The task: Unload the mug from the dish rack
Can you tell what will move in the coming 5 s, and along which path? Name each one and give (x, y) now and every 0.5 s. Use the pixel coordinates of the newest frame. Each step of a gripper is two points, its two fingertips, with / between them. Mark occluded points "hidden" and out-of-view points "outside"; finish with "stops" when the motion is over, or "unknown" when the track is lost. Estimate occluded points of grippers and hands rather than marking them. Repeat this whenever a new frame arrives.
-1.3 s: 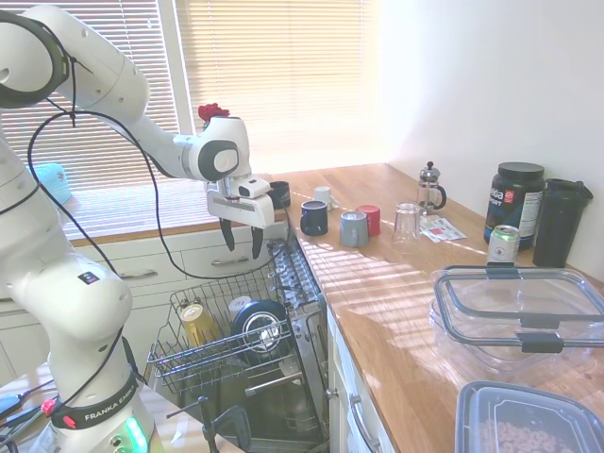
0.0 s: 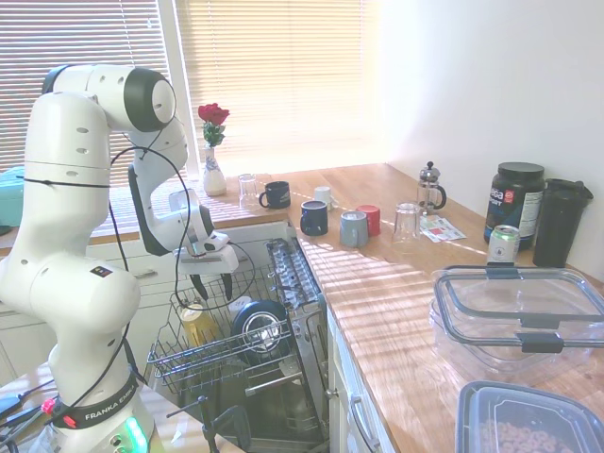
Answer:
white mug: (242, 310) (242, 310) (242, 310) (242, 310) (242, 310) (243, 310) (246, 310) (250, 310) (241, 302) (231, 292) (222, 280)
wire dish rack: (225, 330) (225, 330) (225, 330) (225, 330) (225, 330) (227, 329) (232, 328) (236, 326) (233, 327) (228, 329) (225, 330)
gripper: (229, 297)/(208, 297) (237, 304)/(216, 305) (242, 309)/(221, 311) (242, 316)/(221, 317) (248, 323)/(228, 323) (250, 327)/(230, 327) (246, 327)/(231, 327) (247, 324)/(242, 323) (245, 322)/(244, 321) (236, 302)/(235, 302) (211, 292)/(210, 292)

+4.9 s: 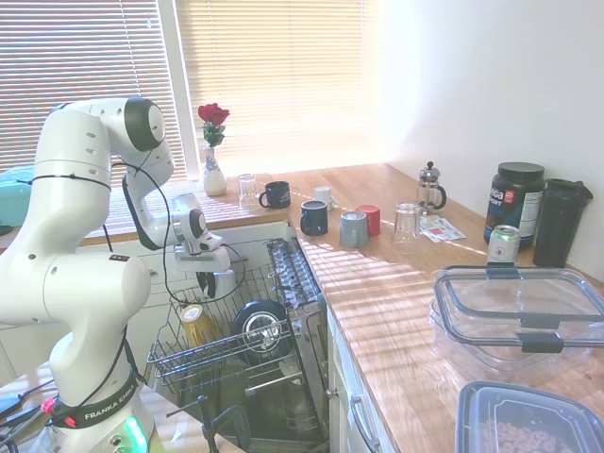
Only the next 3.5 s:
white mug: (222, 284) (224, 262) (253, 243) (290, 234) (319, 236) (327, 236) (330, 235) (333, 235)
gripper: (213, 294)/(212, 294) (210, 275)/(209, 275) (242, 251)/(241, 251) (280, 248)/(279, 247) (306, 247)/(304, 247) (314, 248)/(312, 248) (319, 247)/(318, 247) (322, 245)/(317, 244)

